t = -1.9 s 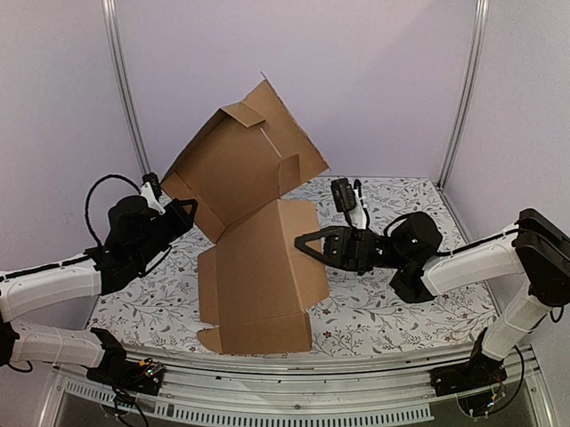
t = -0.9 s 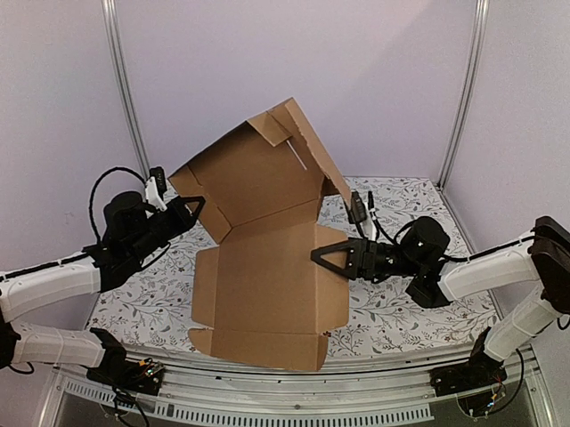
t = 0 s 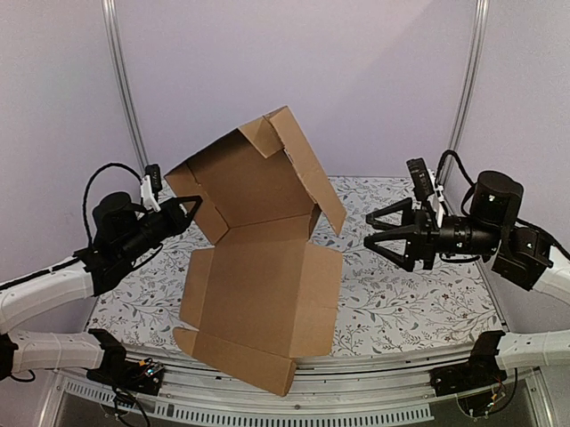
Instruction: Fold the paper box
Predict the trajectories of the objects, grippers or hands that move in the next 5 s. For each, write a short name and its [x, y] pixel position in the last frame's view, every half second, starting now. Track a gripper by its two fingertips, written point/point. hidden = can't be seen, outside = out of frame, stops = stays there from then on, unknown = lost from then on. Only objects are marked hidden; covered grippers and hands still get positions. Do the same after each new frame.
brown cardboard box: [258, 252] [258, 268] [257, 274] [257, 279] [253, 279] [257, 279] [263, 279] [266, 277] [267, 277] stops
robot's left gripper: [199, 199]/[199, 199] [204, 208]/[205, 208] [209, 215]/[210, 215] [207, 221]/[208, 221] [197, 228]/[198, 228] [197, 233]/[198, 233] [200, 235]/[201, 234] stops
robot's right gripper: [366, 241]/[367, 220] [355, 218]/[357, 198] [330, 218]/[332, 203] [308, 226]/[314, 213] [293, 223]/[306, 209] [286, 222]/[301, 211] [289, 218]/[306, 209] [298, 212]/[303, 209] [299, 208]/[305, 206] [297, 210]/[303, 207] [299, 203]/[304, 202]

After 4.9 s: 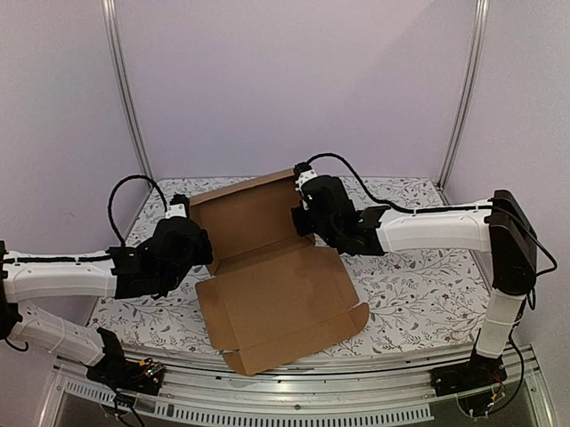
brown cardboard box: [269, 273] [273, 273] [276, 273] [279, 272] [281, 273] [279, 278] [277, 284] stops
robot's left gripper: [201, 235]/[202, 234] [205, 233]/[206, 233] [209, 229]/[210, 229] [211, 229]/[212, 229] [212, 229]/[213, 229] [213, 231]/[215, 231] stops
robot's right gripper: [301, 204]/[302, 204] [297, 200]/[307, 196] [298, 189]/[311, 185] [298, 181]/[315, 175] [307, 169]/[313, 167] [303, 174]/[319, 169] [314, 212]/[333, 207] [320, 227]/[339, 224] [329, 227]/[329, 227] [314, 235]/[331, 233] [321, 242]/[330, 240]

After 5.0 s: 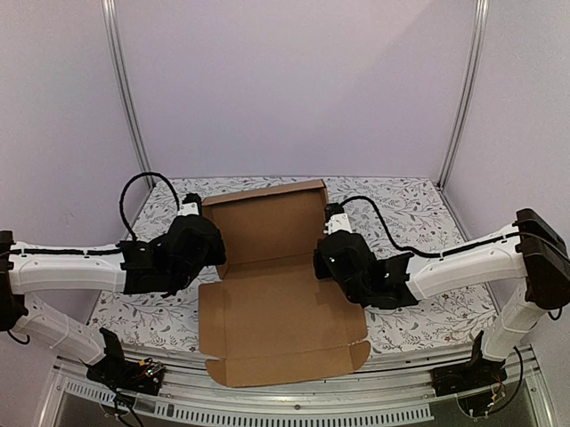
brown cardboard box: [277, 286] [275, 287] [275, 287] [279, 287] [287, 297] [292, 283] stops
robot's left gripper: [212, 235]/[213, 234] [210, 235]/[211, 235] [210, 238]/[211, 237] [223, 241]/[224, 241] [241, 266]/[242, 266] [241, 280]/[246, 280] [232, 283]/[247, 280] [214, 262]/[241, 260] [224, 228]/[237, 229] [251, 224]/[251, 224] [254, 252]/[254, 252]
robot's right gripper: [319, 241]/[331, 239] [323, 243]/[331, 242] [317, 241]/[344, 234] [355, 240]/[386, 226] [376, 246]/[407, 231] [378, 254]/[409, 240] [390, 252]/[423, 240] [396, 268]/[429, 257] [398, 302]/[414, 299] [383, 327]/[383, 327] [366, 314]/[366, 314]

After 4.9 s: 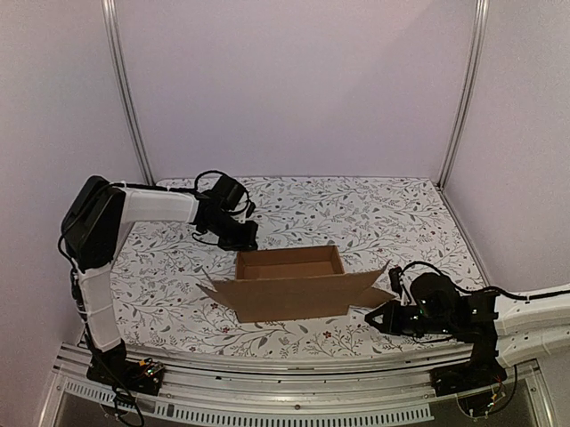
brown cardboard box: [291, 285] [292, 296] [292, 307] [296, 296] [307, 293] [307, 293] [307, 293] [305, 293] [301, 292] stops
robot's left gripper: [255, 248]/[255, 248] [246, 277]/[246, 277] [232, 297]/[233, 297] [225, 305]/[225, 305] [217, 301]/[217, 301] [199, 257]/[201, 257] [226, 243]/[226, 243] [214, 266]/[214, 266] [227, 273]/[228, 273] [233, 269]/[233, 269] [233, 268]/[233, 268]
robot's right gripper: [366, 317]/[366, 317] [367, 288]/[367, 288] [354, 263]/[354, 263] [323, 228]/[323, 228] [330, 229]/[331, 229] [357, 270]/[357, 270] [356, 309]/[356, 309] [321, 272]/[321, 272] [308, 269]/[308, 269] [303, 270]/[303, 270] [303, 270]/[303, 270]

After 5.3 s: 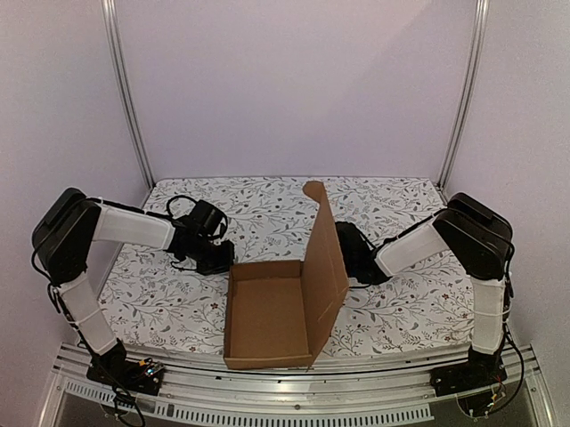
brown cardboard box: [290, 293] [282, 295] [273, 297] [269, 300] [271, 303] [272, 303] [272, 303] [272, 303] [272, 301] [273, 297] [281, 290]
robot's left gripper: [234, 268]/[234, 268] [235, 266]/[235, 266] [233, 267]/[233, 267] [231, 266]/[232, 266] [225, 260]/[227, 259] [234, 240]/[236, 240] [240, 246]/[242, 246] [239, 253]/[240, 253] stops
robot's right gripper: [301, 269]/[301, 269] [298, 270]/[298, 270] [295, 267]/[295, 267] [297, 268]/[297, 268] [317, 277]/[317, 277] [324, 307]/[324, 307] [317, 385]/[317, 385] [318, 408]/[318, 408] [293, 408]/[293, 408] [285, 386]/[285, 386] [291, 360]/[291, 360]

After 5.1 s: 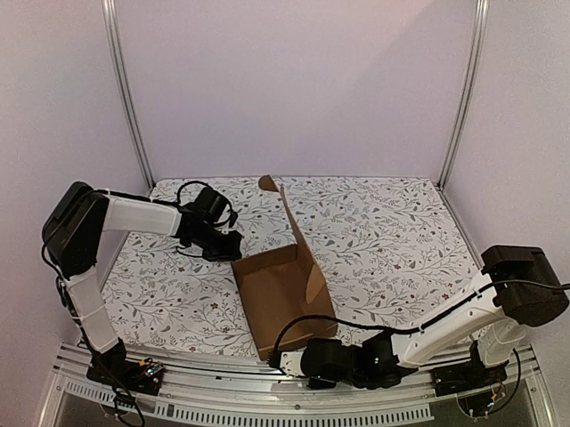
brown cardboard box: [285, 287] [307, 252] [307, 244] [303, 242] [297, 241] stops
robot's left gripper: [239, 257]/[240, 257] [229, 274]/[229, 274] [234, 282]/[234, 282] [245, 293]/[245, 293] [235, 297]/[236, 296] [200, 257]/[213, 255] [189, 230]/[211, 227] [190, 228]/[212, 225] [189, 227]/[210, 224] [190, 216]/[212, 213] [199, 202]/[220, 203]
robot's right gripper: [299, 354]/[299, 354] [326, 325]/[326, 325] [344, 301]/[344, 301] [357, 286]/[357, 286] [359, 289]/[359, 289] [374, 259]/[385, 254] [375, 219]/[396, 211] [361, 210]/[376, 203] [361, 207]/[367, 205] [364, 209]/[364, 209] [365, 222]/[365, 222]

